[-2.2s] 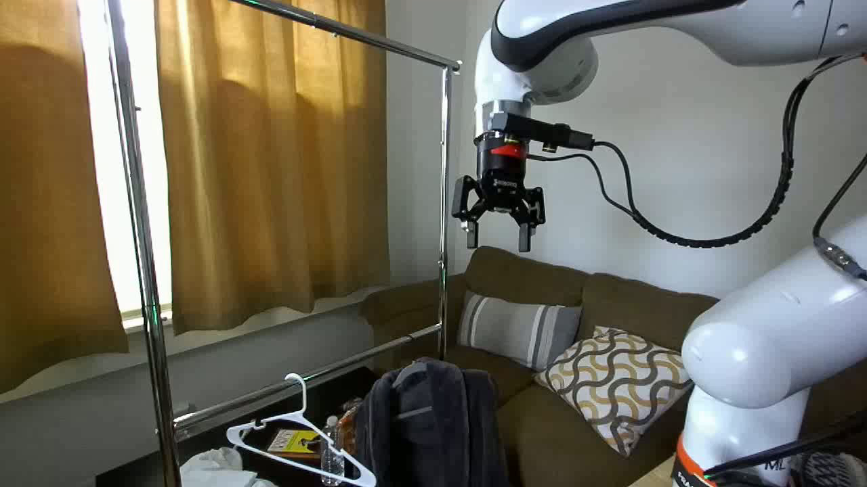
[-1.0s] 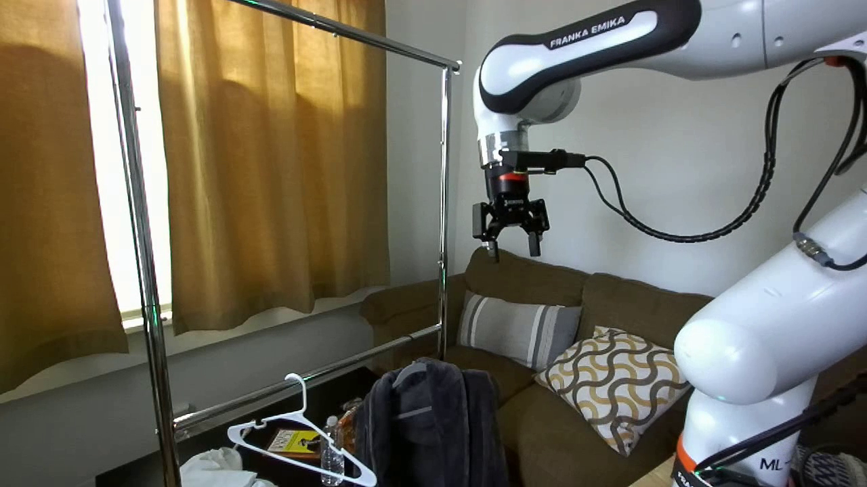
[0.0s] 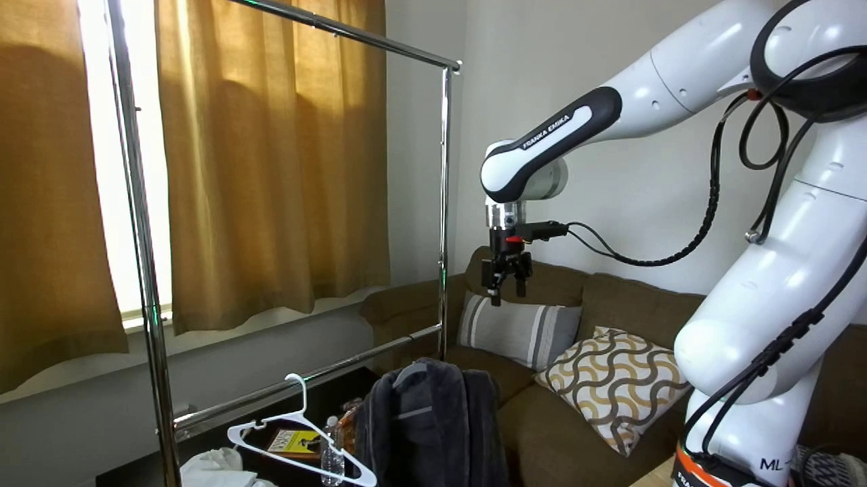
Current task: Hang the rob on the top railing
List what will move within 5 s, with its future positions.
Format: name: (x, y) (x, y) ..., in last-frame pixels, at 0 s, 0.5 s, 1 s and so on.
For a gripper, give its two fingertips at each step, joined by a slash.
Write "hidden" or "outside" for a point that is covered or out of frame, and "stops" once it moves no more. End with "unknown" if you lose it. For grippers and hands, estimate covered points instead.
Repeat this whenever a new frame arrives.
gripper: (521, 297)/(498, 306) (516, 302)/(493, 310) (495, 331)/(477, 337) (470, 344)/(455, 351) (461, 349)/(446, 356) (455, 348)/(440, 357) (448, 353)/(433, 362) (447, 353)/(432, 361) (444, 351)/(430, 361) (437, 366)/(425, 376) (423, 375)/(416, 380)

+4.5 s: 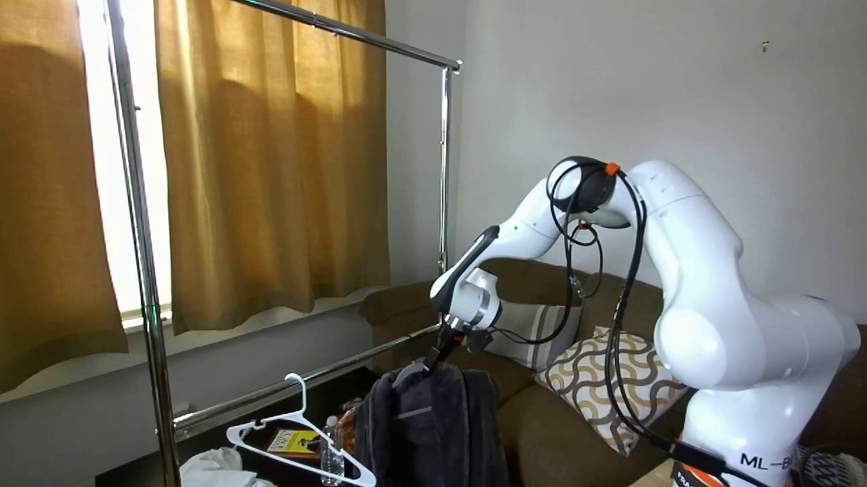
dark grey robe on hanger: (429, 427) (429, 427) (429, 431) (429, 431) (434, 425) (443, 420) (453, 418) (459, 415) (461, 407) (462, 401) (464, 400)
gripper: (436, 367)/(425, 377) (422, 375)/(416, 380) (415, 376)/(413, 377) (414, 374)/(412, 376) (419, 363)/(417, 365) (425, 351)/(422, 352) (441, 348)/(437, 349) (455, 348)/(452, 348) (457, 330)/(453, 330) (462, 315)/(458, 315) (462, 316)/(458, 317)

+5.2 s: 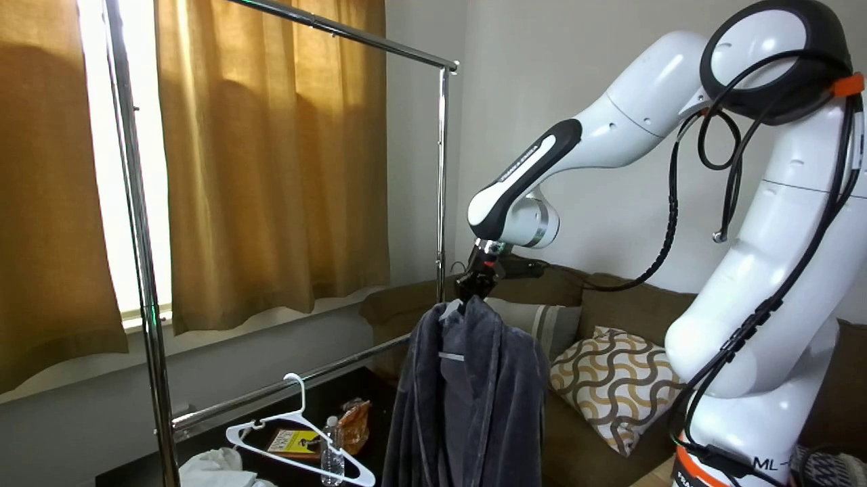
dark grey robe on hanger: (465, 399) (479, 388) (471, 367) (457, 352) (454, 344) (452, 325) (445, 298) (436, 284) (427, 274) (418, 264) (411, 263)
gripper: (465, 313)/(461, 314) (474, 289)/(470, 290) (466, 246)/(462, 247) (453, 201)/(449, 202) (452, 212)/(449, 213) (445, 156)/(441, 157) (441, 99)/(437, 100) (429, 75)/(425, 75) (421, 54)/(417, 55) (411, 64)/(407, 65) (402, 71)/(398, 71)

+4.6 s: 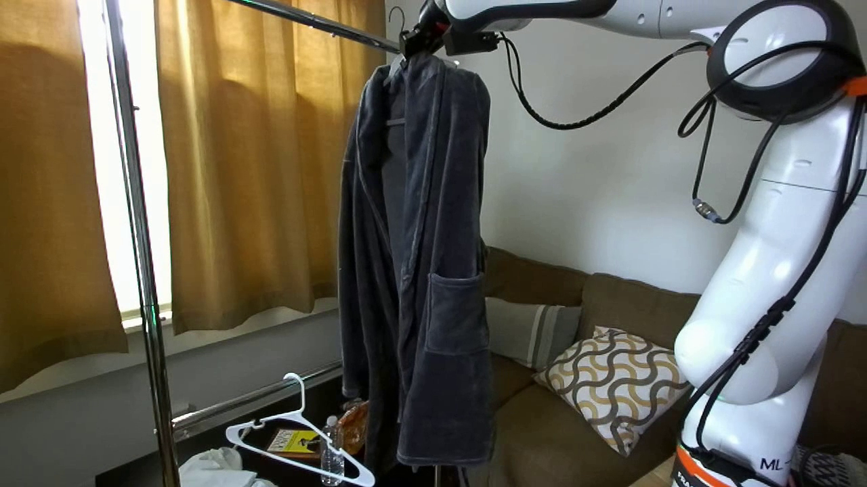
dark grey robe on hanger: (416, 262) (410, 263) (405, 264) (399, 267) (395, 269) (396, 273) (405, 283) (402, 283) (394, 285) (387, 288) (381, 288)
gripper: (408, 66)/(404, 67) (402, 72)/(397, 72) (399, 79)/(395, 79) (394, 83)/(390, 83) (388, 88)/(384, 88) (389, 87)/(382, 87) (404, 64)/(381, 63) (430, 74)/(400, 73) (436, 72)/(405, 67) (447, 61)/(414, 54) (460, 61)/(428, 54)

